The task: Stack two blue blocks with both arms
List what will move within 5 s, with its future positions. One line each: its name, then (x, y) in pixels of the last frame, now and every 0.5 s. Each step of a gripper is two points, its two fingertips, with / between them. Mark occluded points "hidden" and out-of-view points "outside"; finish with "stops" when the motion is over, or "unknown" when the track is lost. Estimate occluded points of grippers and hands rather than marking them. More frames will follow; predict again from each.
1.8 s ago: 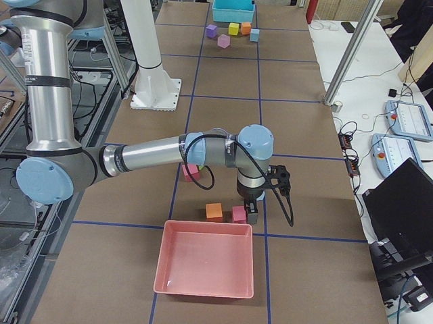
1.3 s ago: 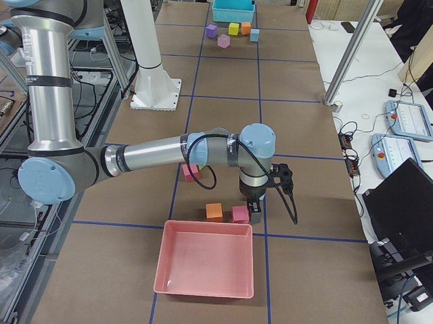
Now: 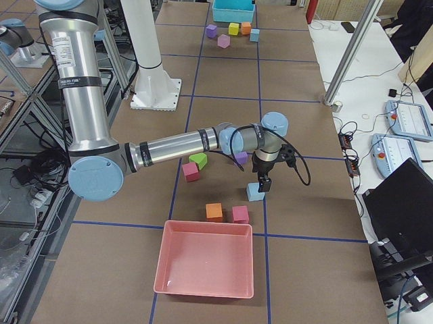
robot's right gripper: (255, 173)/(261, 192) (259, 182)/(265, 201) (261, 175)/(267, 193) (259, 180)/(265, 198) (256, 181)/(262, 198) (253, 181)/(259, 199) (250, 184)/(255, 201) (250, 182)/(256, 199) (251, 182)/(257, 198) (253, 182)/(258, 197) (255, 184)/(259, 194)

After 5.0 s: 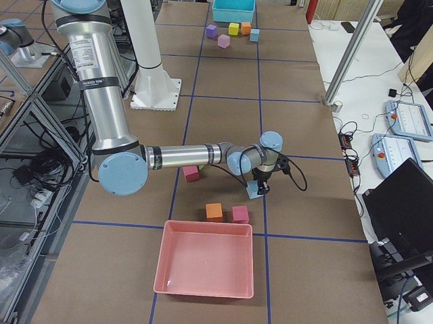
light blue block: (255, 190) (258, 184) (265, 154) (271, 121) (259, 112) (245, 104) (233, 98) (234, 95) stops
robot's right gripper: (255, 184)/(259, 194) (258, 180)/(262, 189) (273, 156)/(276, 166) (270, 111)/(272, 120) (250, 94)/(250, 101) (238, 94)/(238, 100) (236, 93)/(235, 99) (236, 89)/(235, 96) (235, 89)/(234, 97) (242, 87)/(241, 98) (275, 95)/(277, 108)

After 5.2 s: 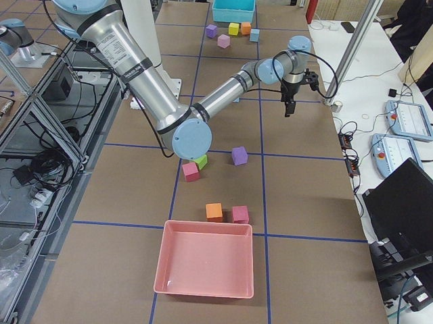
robot's left gripper: outside (264, 4)/(263, 9) (265, 18)/(264, 24) (262, 22)/(261, 29) (260, 26)/(258, 33) (259, 28)/(257, 35) (259, 28)/(257, 36) stops
robot's right gripper: (283, 102)/(286, 116) (293, 125)/(301, 143) (285, 163)/(294, 186) (269, 189)/(275, 216) (266, 191)/(272, 218) (264, 193)/(269, 220) (262, 194)/(266, 221) (259, 194)/(263, 222) stops

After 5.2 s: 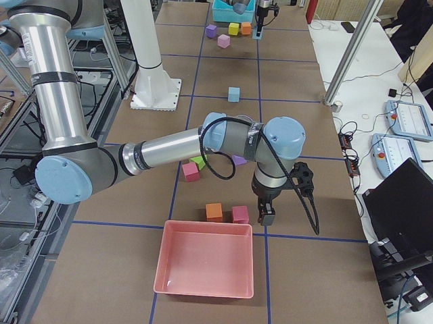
light blue block: (257, 33) (250, 44) (243, 56) (238, 67) (239, 75) (239, 80) (237, 82) (236, 83) stops
robot's left gripper: (261, 30)/(261, 34) (251, 43)/(252, 48) (240, 59)/(242, 64) (240, 67)/(242, 72) (242, 75)/(244, 80) (239, 80)/(240, 86) (239, 81)/(239, 87) (238, 82)/(238, 88) stops
robot's right gripper: (257, 192)/(262, 220) (258, 193)/(262, 220) (261, 208)/(265, 235) (266, 215)/(270, 242) stops

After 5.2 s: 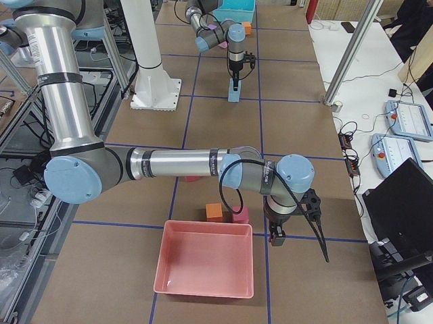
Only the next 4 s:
robot's left gripper: (237, 82)/(236, 90) (237, 78)/(236, 87) (250, 54)/(249, 61) (263, 28)/(259, 34) (259, 13)/(254, 20) (258, 8)/(253, 13) outside/(258, 4) outside/(262, 1) outside/(263, 1)
robot's right gripper: (268, 213)/(272, 240) (268, 213)/(272, 240) (268, 212)/(273, 239) (269, 210)/(274, 236) (266, 209)/(270, 236) (265, 208)/(270, 234) (266, 205)/(271, 231) (267, 198)/(274, 223) (267, 200)/(275, 224)

